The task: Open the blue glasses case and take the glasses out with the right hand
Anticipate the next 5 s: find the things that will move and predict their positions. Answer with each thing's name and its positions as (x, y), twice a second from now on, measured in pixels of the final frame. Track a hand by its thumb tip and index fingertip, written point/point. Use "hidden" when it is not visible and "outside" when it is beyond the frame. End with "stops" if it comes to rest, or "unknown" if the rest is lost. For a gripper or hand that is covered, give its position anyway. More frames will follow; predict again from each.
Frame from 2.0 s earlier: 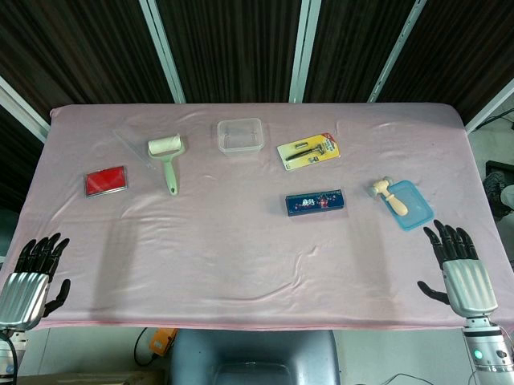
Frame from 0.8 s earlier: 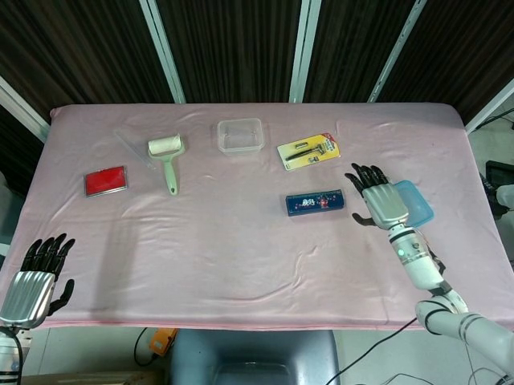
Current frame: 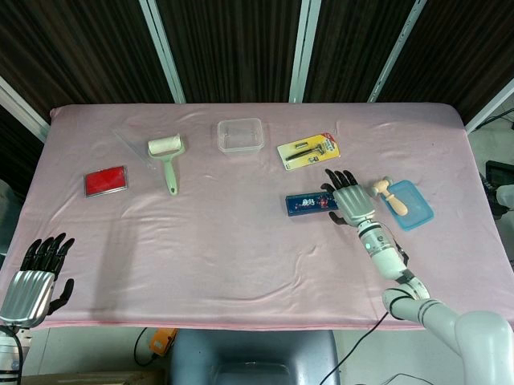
blue glasses case: (315, 203) (315, 203) (315, 203) (316, 204) (315, 201) (314, 200) (312, 193) (312, 193) (312, 193) (307, 197) (293, 208)
thin-framed glasses: hidden hidden hidden hidden (316, 205) (316, 205) (316, 205) (316, 205) (316, 205) (312, 209) (301, 217)
right robot hand: (329, 213)/(321, 188) (328, 209)/(323, 190) (328, 208)/(324, 192) (330, 206)/(326, 193) (325, 197)/(320, 187) (316, 187)/(311, 176) (316, 193)/(307, 171) (311, 221)/(300, 204) (303, 221)/(292, 205) (298, 226)/(288, 211) (296, 244)/(285, 229)

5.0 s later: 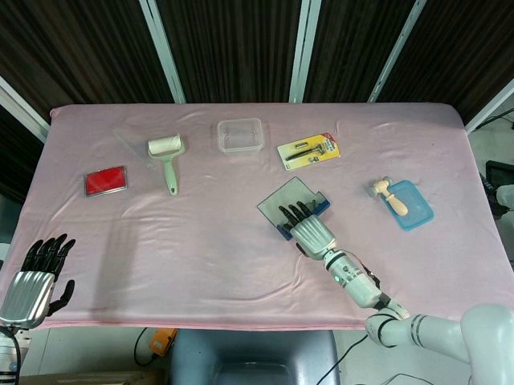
blue glasses case: (293, 208) (299, 227) (313, 231) (325, 229) (330, 225) stops
thin-framed glasses: (301, 217) (314, 227) (324, 224) (329, 218) (329, 212) stops
left robot hand: (71, 281)/(75, 240) (76, 282)/(79, 242) (79, 283)/(83, 243) stops
right robot hand: (296, 244)/(285, 229) (331, 261)/(318, 247) (350, 251)/(339, 237) (353, 231)/(343, 217) (344, 213)/(336, 199) (342, 205)/(335, 190) (336, 207)/(330, 195) (337, 207)/(332, 197) stops

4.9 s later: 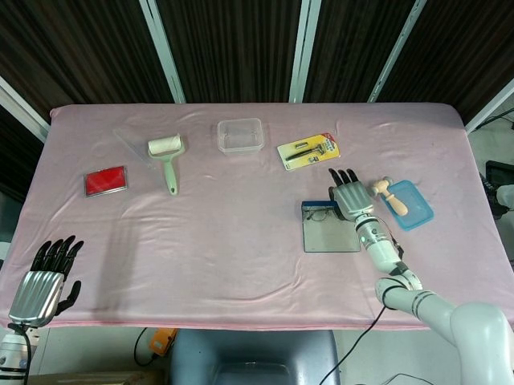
blue glasses case: (331, 227) (330, 222) (328, 229) (328, 227) (327, 225) (327, 226) (326, 228) (323, 232) (323, 236) (327, 234) (332, 227)
thin-framed glasses: (329, 214) (328, 209) (325, 217) (324, 214) (322, 214) (321, 215) (320, 218) (318, 223) (318, 247) (318, 266) (317, 267)
right robot hand: (335, 208)/(332, 200) (332, 203)/(328, 195) (330, 209)/(327, 201) (328, 207)/(326, 199) (327, 206)/(325, 198) (327, 208)/(324, 199) (327, 211)/(324, 202) (324, 217)/(320, 207) (326, 220)/(323, 210) (331, 218)/(328, 208) (337, 210)/(333, 198)

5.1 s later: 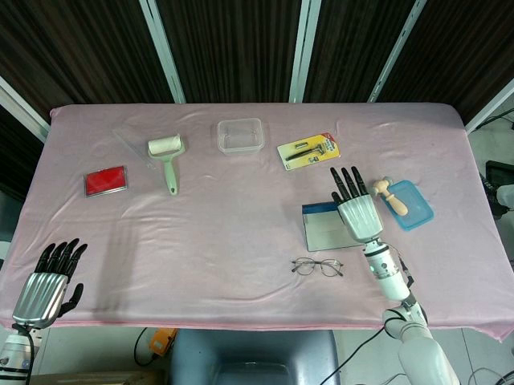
right robot hand: (338, 209)/(334, 197) (353, 213)/(341, 180) (345, 222)/(331, 185) (315, 257)/(312, 244) (324, 261)/(324, 255) (324, 264)/(323, 259) (322, 265)/(320, 261) stops

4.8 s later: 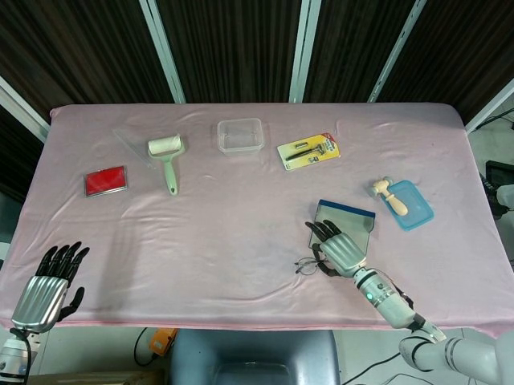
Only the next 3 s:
thin-framed glasses: (320, 265) (320, 265) (282, 254) (248, 245) (237, 240) (241, 239) (242, 239)
right robot hand: (319, 264)/(318, 261) (319, 263)/(318, 260) (282, 255)/(281, 252) (249, 247)/(248, 244) (236, 240)/(231, 229) (263, 234)/(247, 204) (352, 256)/(345, 215)

